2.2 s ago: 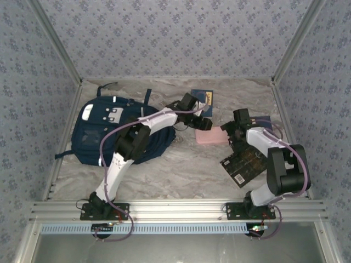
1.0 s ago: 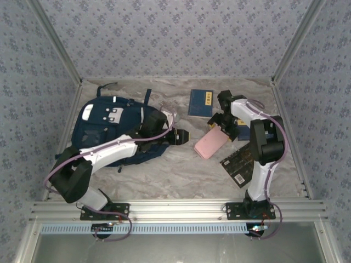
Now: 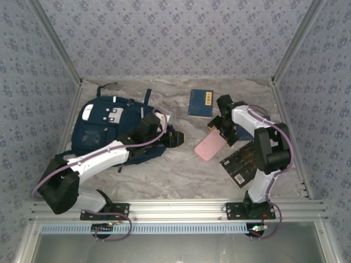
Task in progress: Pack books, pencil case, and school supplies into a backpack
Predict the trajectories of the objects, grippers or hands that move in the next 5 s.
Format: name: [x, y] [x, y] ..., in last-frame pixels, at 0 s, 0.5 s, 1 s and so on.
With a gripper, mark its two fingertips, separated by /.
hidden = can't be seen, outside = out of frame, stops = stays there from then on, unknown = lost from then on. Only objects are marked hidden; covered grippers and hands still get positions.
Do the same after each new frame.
pink pencil case: [211, 144] [210, 144] [206, 139] [202, 133] [197, 136] [194, 134] [194, 125] [195, 116] [193, 102] [195, 103] [196, 104]
left gripper: [185, 139]/[182, 139] [185, 139]/[182, 139] [186, 139]/[183, 139] [188, 139]/[185, 139] [193, 135]/[190, 135] [196, 130]/[193, 131] [197, 123]/[193, 125] [197, 117]/[194, 119] [196, 102]/[194, 106] [198, 102]/[195, 106] [200, 103]/[197, 106]
right gripper: [208, 127]/[228, 145] [207, 128]/[226, 146] [203, 122]/[221, 136] [199, 114]/[215, 124] [190, 117]/[208, 125] [189, 117]/[205, 125] [197, 113]/[207, 123] [206, 110]/[209, 121] [205, 112]/[214, 131] [207, 110]/[210, 126] [203, 111]/[205, 116]

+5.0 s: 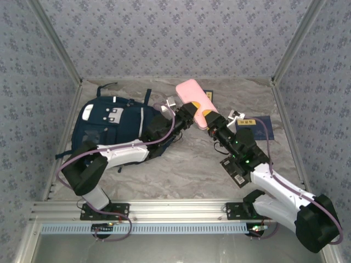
pink pencil case: [196, 104] [199, 112] [201, 121] [203, 129] [208, 131] [212, 134] [223, 132] [222, 135] [202, 141] [183, 136] hidden
navy backpack: [121, 131] [121, 131] [121, 131] [121, 131] [128, 132] [136, 133] [147, 136] [153, 138] [156, 136] [159, 135] [163, 137]
left gripper: [200, 103]/[197, 106] [184, 110]/[181, 113] [168, 116]/[166, 119] [152, 123]/[150, 125] [158, 122]/[156, 124] [163, 120]/[162, 122] [164, 120]/[162, 121] [159, 114]/[157, 116] [157, 108]/[155, 109] [158, 107]/[156, 108] [160, 108]/[158, 110]
right gripper: [203, 111]/[205, 116] [205, 118]/[206, 122] [207, 125]/[208, 129] [209, 132]/[210, 135] [213, 135]/[214, 138] [217, 138]/[218, 141] [225, 138]/[226, 141] [225, 141]/[226, 144] [211, 144]/[212, 147] [194, 137]/[195, 140] [179, 129]/[180, 132]

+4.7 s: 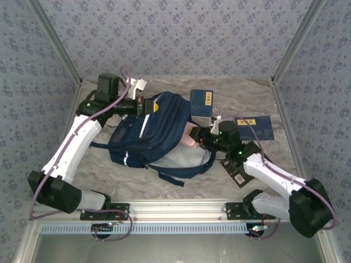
navy backpack: [161, 135] [164, 137] [162, 134] [147, 128] [136, 133] stops
left gripper: [159, 107]/[157, 109] [160, 108]/[158, 110] [156, 106]/[154, 107] [145, 103]/[143, 105] [157, 111]/[155, 113] [198, 130]/[194, 131] [224, 143]/[220, 144] [230, 150]/[225, 150] [235, 157]/[230, 157] stops
right gripper: [188, 131]/[189, 134] [176, 127]/[177, 130] [175, 122]/[176, 125] [193, 127]/[194, 133] [238, 136]/[234, 149] [246, 150]/[246, 160] [250, 158]/[253, 167] [248, 160]/[252, 167] stops

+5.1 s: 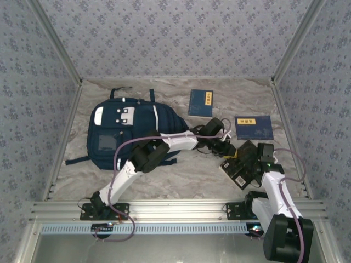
black paperback book: [245, 165] [227, 158] [216, 155] [206, 151] [197, 150] [197, 148] [196, 151] [198, 148] [200, 146] [197, 145] [194, 144]
left gripper: [236, 157]/[229, 157] [218, 150]/[215, 151] [211, 148]/[208, 149] [204, 147]/[201, 148] [192, 146]/[189, 148] [188, 142]/[185, 144] [187, 142]/[183, 143] [187, 138]/[179, 136] [188, 133]/[176, 128] [188, 135]/[178, 126] [189, 138]/[184, 135]
right gripper: [247, 160]/[251, 168] [239, 148]/[243, 163] [233, 145]/[238, 161] [227, 142]/[233, 158] [210, 141]/[218, 154] [201, 138]/[209, 150] [198, 141]/[201, 145] [200, 140]/[202, 143] [202, 138]/[203, 141] [199, 138]/[199, 140] [195, 138]/[197, 140]

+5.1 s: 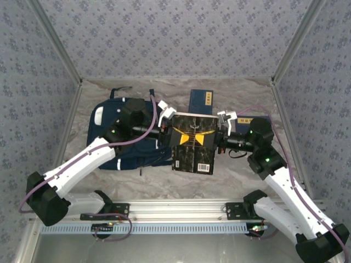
navy backpack: [135, 134] [135, 134] [135, 134] [135, 134] [135, 134] [135, 134] [135, 134] [135, 134] [136, 134] [141, 134] [159, 137]
black paperback book: [194, 144] [189, 136] [188, 125] [187, 114] [191, 112] [197, 116] [206, 125] [216, 137] [220, 138] [223, 140] [228, 142]
left gripper: [189, 139]/[185, 136] [184, 133]/[182, 133] [182, 123]/[179, 124] [180, 113]/[177, 115] [179, 111]/[174, 113] [180, 113]/[171, 116] [174, 116]/[166, 119] [167, 119]/[162, 122] [168, 120]/[164, 122] [169, 121]/[167, 122] [177, 119]/[175, 120]
right gripper: [195, 138]/[197, 140] [203, 136]/[211, 127] [200, 131]/[205, 127] [197, 125]/[199, 127] [199, 124]/[201, 128] [206, 126]/[207, 130] [213, 134]/[214, 137] [219, 143]/[220, 146] [223, 144]/[223, 147] [227, 146]/[227, 149] [231, 148]/[230, 151]

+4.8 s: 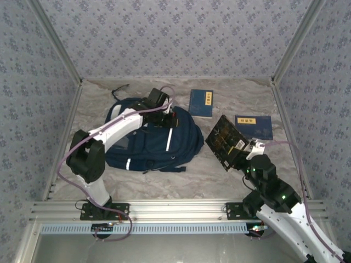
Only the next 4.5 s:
navy backpack: [152, 135] [166, 139] [165, 143] [168, 142] [168, 141] [169, 139] [167, 136] [160, 132] [150, 136] [141, 135]
black paperback book: [227, 142] [224, 143] [199, 151] [180, 140] [179, 134] hidden hidden hidden hidden hidden
left gripper: [178, 122]/[176, 123] [175, 116]/[173, 117] [173, 115]/[172, 117] [175, 112]/[173, 114] [174, 110]/[172, 111] [174, 108]/[173, 110] [163, 105]/[162, 106] [158, 106]/[156, 108] [160, 118]/[158, 120] [153, 118]/[150, 119]
right gripper: [230, 148]/[229, 151] [228, 149]/[228, 151] [210, 152]/[210, 154] [191, 141]/[192, 144] [192, 136]/[194, 141] [180, 127]/[183, 133] [178, 124]/[180, 131] [200, 129]/[203, 135] [209, 108]/[210, 114] [202, 98]/[203, 104]

